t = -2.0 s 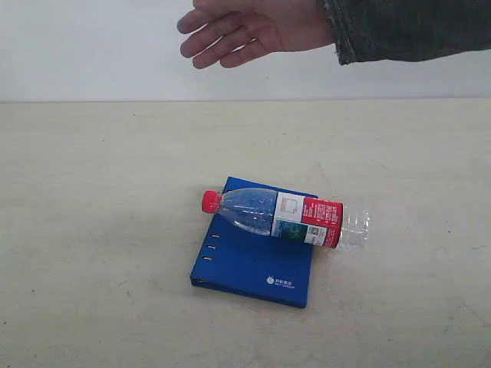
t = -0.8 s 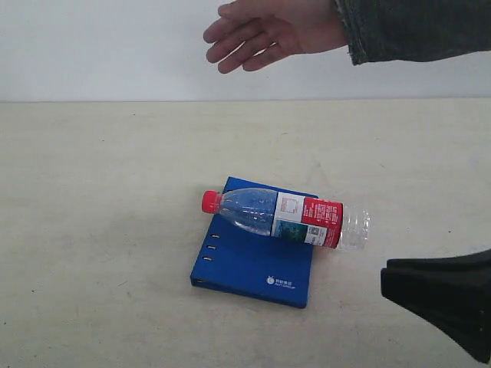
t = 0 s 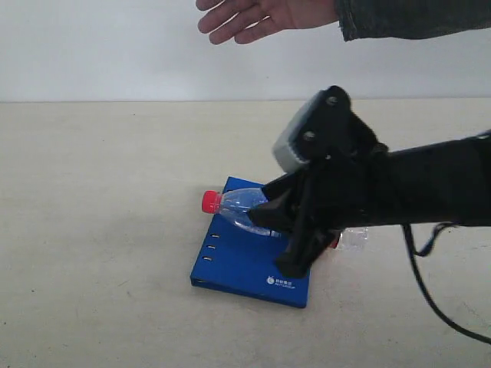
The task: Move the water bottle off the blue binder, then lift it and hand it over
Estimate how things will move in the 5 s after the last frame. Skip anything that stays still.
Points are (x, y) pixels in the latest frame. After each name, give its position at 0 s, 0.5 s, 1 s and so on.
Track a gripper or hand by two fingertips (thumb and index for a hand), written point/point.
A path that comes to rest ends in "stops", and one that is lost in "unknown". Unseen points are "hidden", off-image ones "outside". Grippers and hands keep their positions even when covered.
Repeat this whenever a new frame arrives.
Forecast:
clear water bottle with red cap: (285, 218) (285, 218) (287, 216) (291, 213) (301, 187) (381, 211) (295, 125) (282, 139) (270, 142) (267, 143) (283, 134)
human hand: (213, 0)/(197, 5) (216, 0)/(200, 2) (220, 0)/(204, 2) (222, 0)/(207, 5) (232, 0)/(217, 0) (236, 0)/(219, 2) (238, 0)/(222, 0) (253, 0)/(239, 0) outside outside outside
robot's right gripper: (252, 217)/(265, 196) (196, 229)/(215, 191) (208, 207)/(227, 173) (208, 192)/(220, 175) (242, 121)/(261, 106) (332, 144)/(354, 127) (388, 94)/(389, 94) (301, 157)/(339, 128) (255, 112)/(289, 91) (257, 140)/(285, 123) (286, 132)/(313, 115)

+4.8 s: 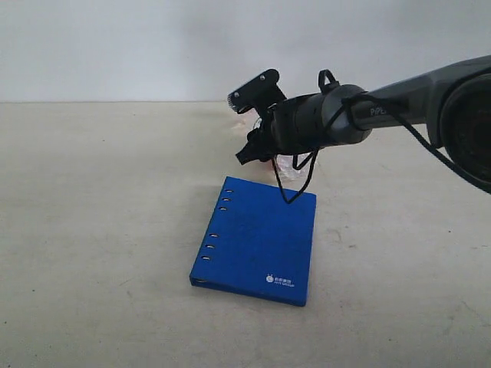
clear water bottle with red cap: (269, 143) (305, 120) (299, 102) (318, 126) (362, 213) (372, 265) (370, 270) (368, 270) (341, 207) (314, 132) (316, 129)
robot's right gripper: (266, 142)/(292, 125) (283, 123)/(313, 104) (276, 164)/(299, 148) (306, 112)/(328, 98) (362, 230)/(374, 211) (366, 280)/(377, 254) (292, 213)/(306, 181) (278, 262)/(295, 228) (270, 142)/(285, 124) (275, 95)/(292, 79) (286, 71)/(307, 59)

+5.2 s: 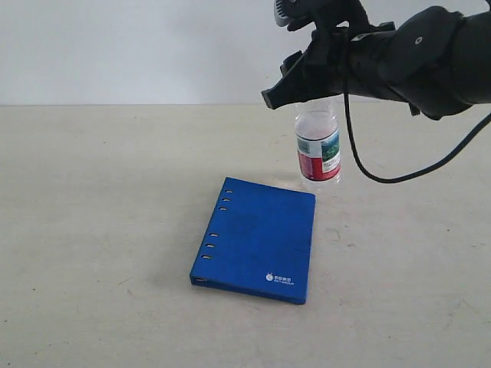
clear water bottle with red cap: (318, 130) (324, 130) (329, 129) stops
blue binder: (256, 241) (256, 241) (256, 241) (256, 241) (256, 241) (256, 241) (256, 241) (256, 241) (256, 241) (247, 239) (246, 234)
robot's left gripper: outside outside outside outside outside (61, 236)/(69, 234) (162, 226)/(189, 207) (178, 229)/(203, 216) (186, 243)/(208, 230) (199, 250)/(217, 233) (199, 249)/(217, 234)
robot's right gripper: (285, 71)/(311, 55) (265, 22)/outside (139, 216)/(156, 189) (252, 294)/(252, 294) (313, 265)/(314, 265) (327, 262)/(353, 264) (333, 229)/(359, 233) (282, 264)/(316, 273) (285, 229)/(322, 241) (226, 232)/(246, 247) (254, 247)/(256, 248)

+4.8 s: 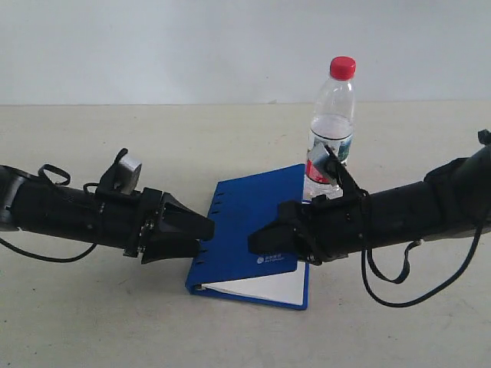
blue binder: (252, 237) (237, 230) (224, 224) (228, 227) (225, 227) (198, 221) (171, 218) (175, 219) (141, 185) (107, 150) (111, 149)
robot's left gripper: (204, 248)/(219, 232) (176, 243)/(197, 229) (179, 208)/(190, 192) (205, 215)/(218, 202) (215, 214)/(222, 209) (150, 199)/(154, 195) (141, 198)/(145, 197) (159, 199)/(162, 200) (144, 202)/(147, 205) (85, 130)/(90, 131) (34, 120)/(43, 130)
robot's right gripper: (246, 245)/(259, 251) (247, 243)/(248, 244) (236, 242)/(236, 242) (245, 249)/(246, 249) (248, 258)/(258, 259) (250, 262)/(274, 254) (254, 261)/(276, 244) (241, 224)/(264, 205) (224, 246)/(248, 227) (238, 269)/(255, 256) (274, 192)/(274, 192)

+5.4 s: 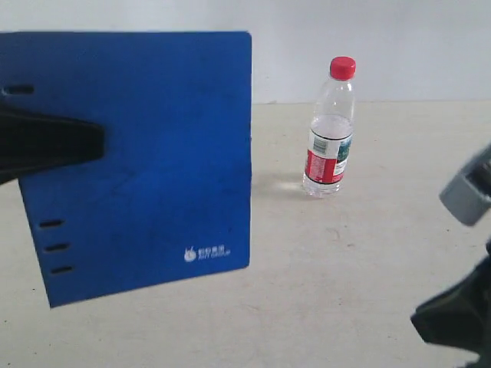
blue binder: (132, 161) (261, 81) (298, 50) (338, 48) (317, 27) (306, 15) (302, 9) (325, 5) (329, 7) (325, 11) (323, 16)
robot's left gripper: (97, 128)/(105, 140) (221, 10)/(235, 14) outside outside outside outside outside outside outside outside outside
robot's right gripper: (417, 317)/(417, 317) (434, 336)/(434, 336) (434, 336)/(434, 336) (434, 335)/(434, 335) (434, 333)/(434, 333) (430, 178)/(430, 178) outside outside (484, 256)/(484, 256) (475, 292)/(475, 292) outside

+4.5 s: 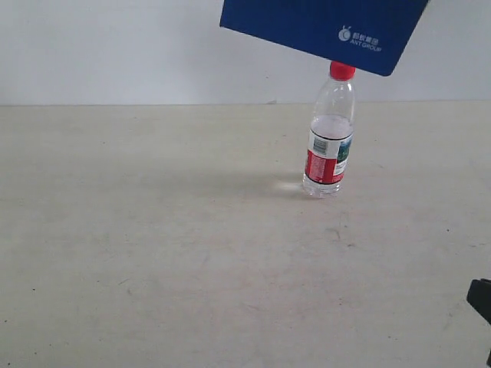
blue binder: (325, 11) (323, 15) (323, 19) (326, 20) (328, 21) (339, 21) (343, 22) (335, 23) (337, 27) (344, 31) (348, 37)
robot's right gripper: (475, 292)/(475, 292) outside outside outside outside outside outside outside stops

